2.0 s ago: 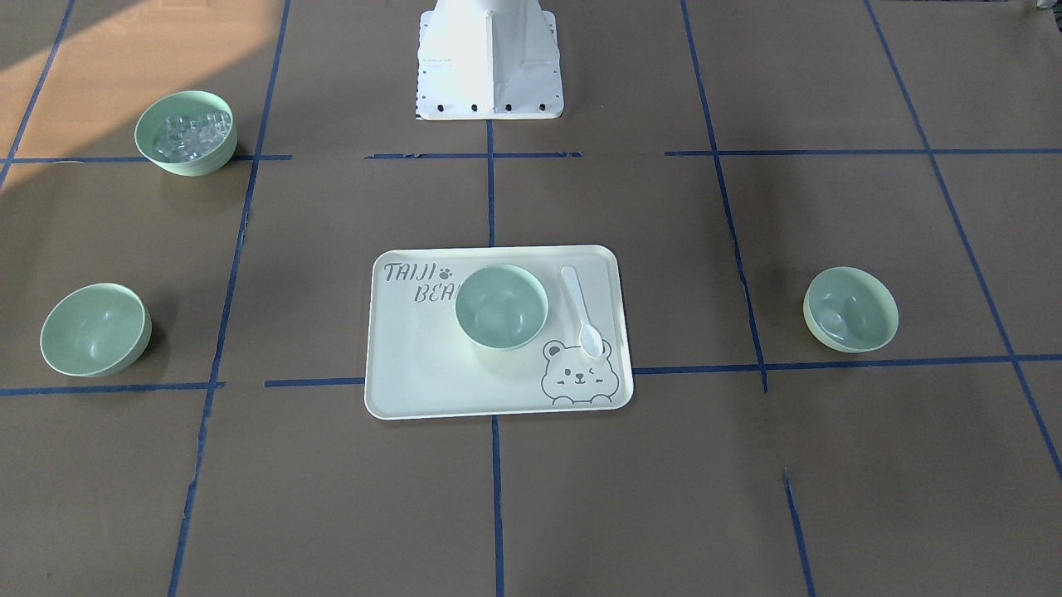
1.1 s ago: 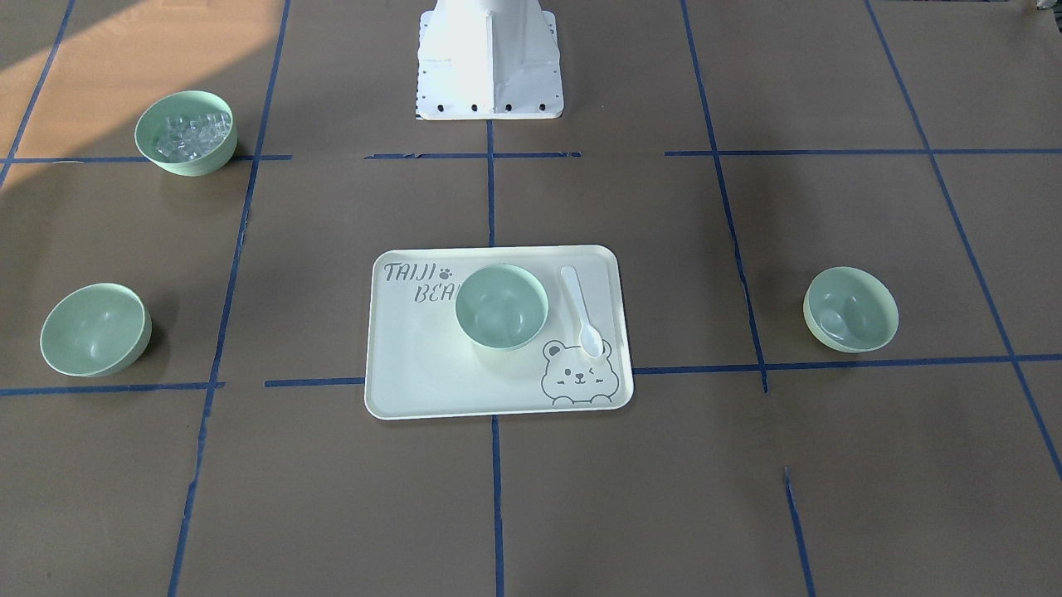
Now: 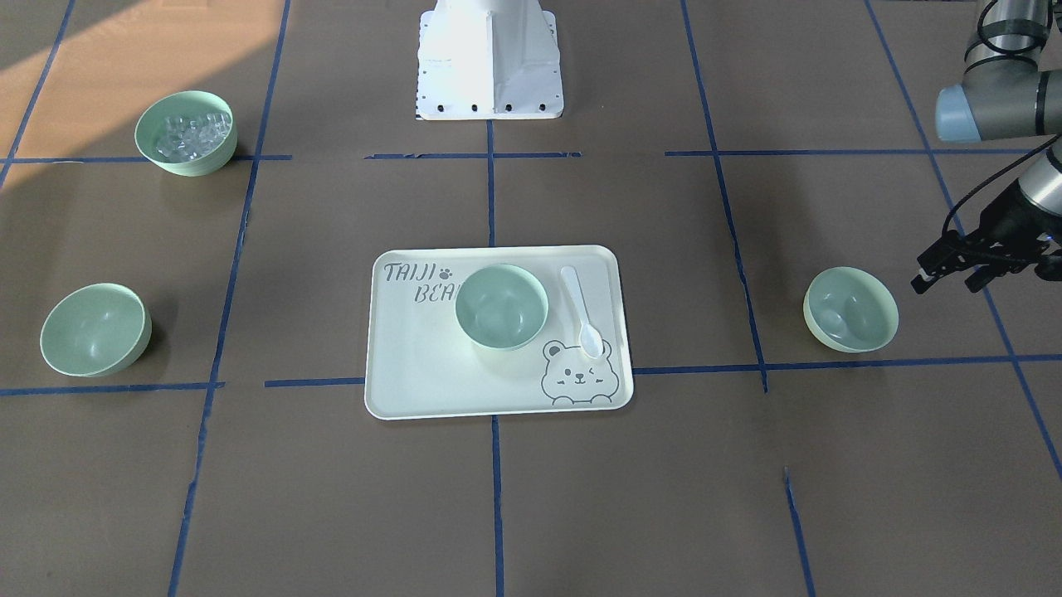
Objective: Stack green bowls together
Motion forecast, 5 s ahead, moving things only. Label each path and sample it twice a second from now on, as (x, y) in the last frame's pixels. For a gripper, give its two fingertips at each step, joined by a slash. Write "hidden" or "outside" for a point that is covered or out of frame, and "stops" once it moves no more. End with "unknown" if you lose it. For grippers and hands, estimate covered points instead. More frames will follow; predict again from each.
empty green bowl: (851, 310) (851, 310) (846, 306) (841, 301) (834, 293) (824, 289) (812, 293) (801, 298) (731, 300) (625, 298) (577, 293)
empty green bowl: (96, 330) (96, 330) (96, 330) (96, 330) (96, 330) (96, 330) (98, 329) (104, 324) (107, 320) (109, 318) (120, 319)
robot's left gripper: (968, 289)/(917, 289) (916, 304)/(868, 307) (897, 314)/(859, 316) (874, 314)/(872, 314) (870, 292)/(868, 292) (852, 290)/(850, 291) (844, 292)/(842, 292) (836, 295)/(833, 296) (779, 300)/(776, 300) (654, 295)/(652, 296) (585, 286)/(582, 286)
robot's right gripper: outside outside outside outside (6, 292)/outside (62, 316)/(1, 320) (82, 326)/(24, 330) (70, 332)/(56, 333) (72, 327)/(69, 328) (79, 329)/(76, 330) (96, 329)/(93, 329)

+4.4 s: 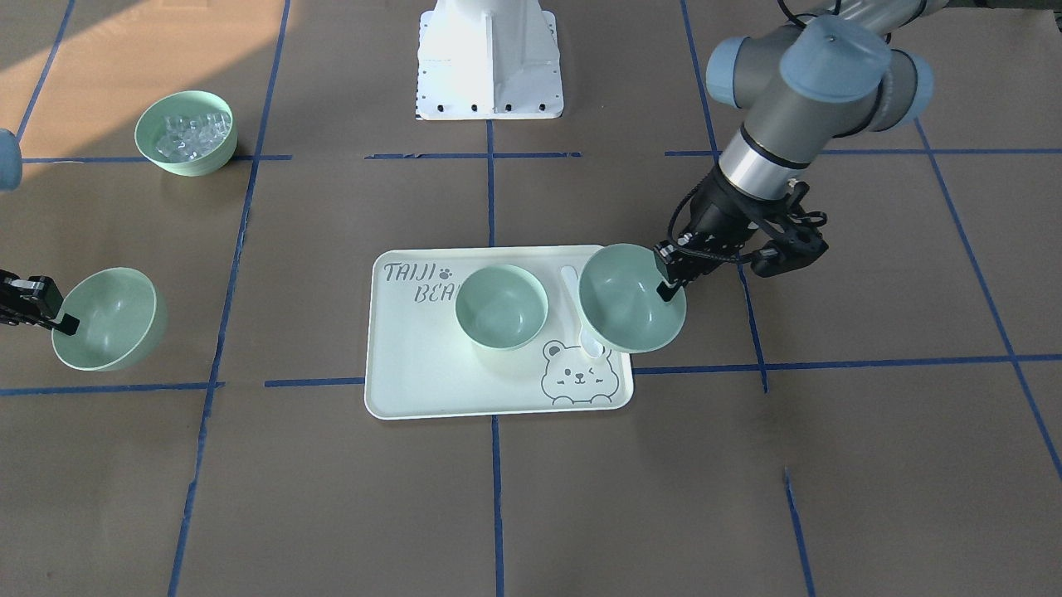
empty green bowl: (632, 298) (584, 294) (535, 289) (506, 290) (503, 298) stops
empty green bowl: (108, 318) (119, 319) (130, 320) (139, 320) (144, 320) (203, 313) (331, 296) (444, 282) (466, 283) (487, 283) (502, 285)
robot's left gripper: (668, 296)/(666, 297) (591, 286)/(588, 287) (560, 284)/(557, 285) (546, 284)/(544, 285) (562, 282)/(532, 289) (590, 271)/(531, 277) (667, 285)/(601, 287) (748, 302)/(678, 302) (816, 317)/(743, 316) (828, 316)/(754, 316) (828, 315)/(754, 315)
robot's right gripper: (76, 329)/(73, 329) (93, 328)/(91, 329) (103, 329)/(101, 329) (104, 328)/(101, 329) (105, 328)/(103, 329) (149, 329)/(146, 329) (286, 321)/(283, 321) (413, 289)/(411, 289) (460, 279)/(457, 280) (460, 285)/(457, 286) (464, 289)/(454, 291)

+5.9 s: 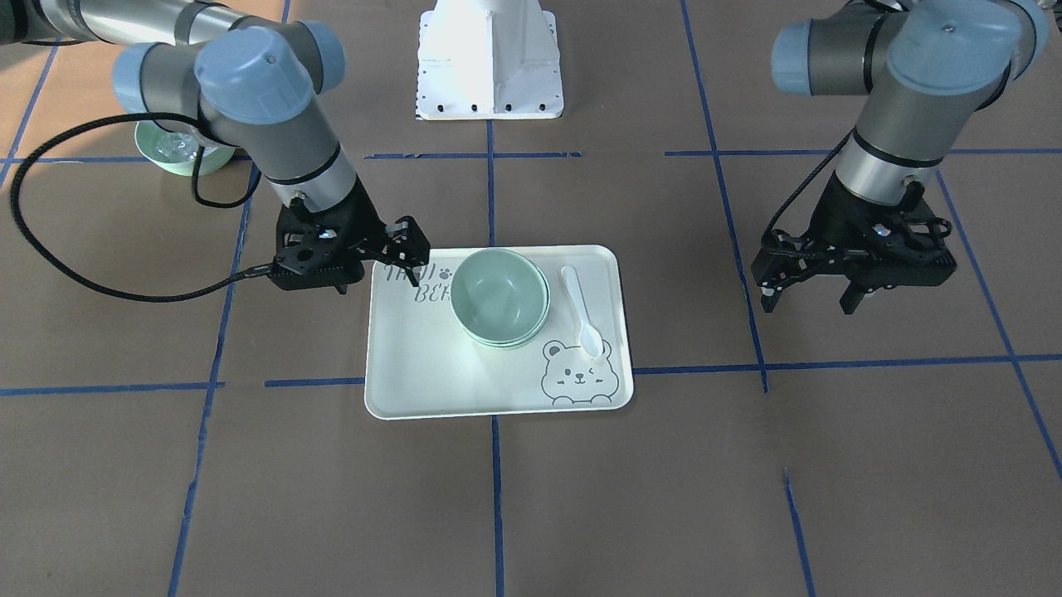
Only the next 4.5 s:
robot's left gripper: (842, 311)/(769, 308) (969, 305)/(891, 294) outside/(997, 266) outside/(1049, 240) outside/(1060, 215) outside outside stops
robot's right gripper: (413, 282)/(348, 289) (264, 275)/(192, 289) (54, 272)/outside outside outside outside stops

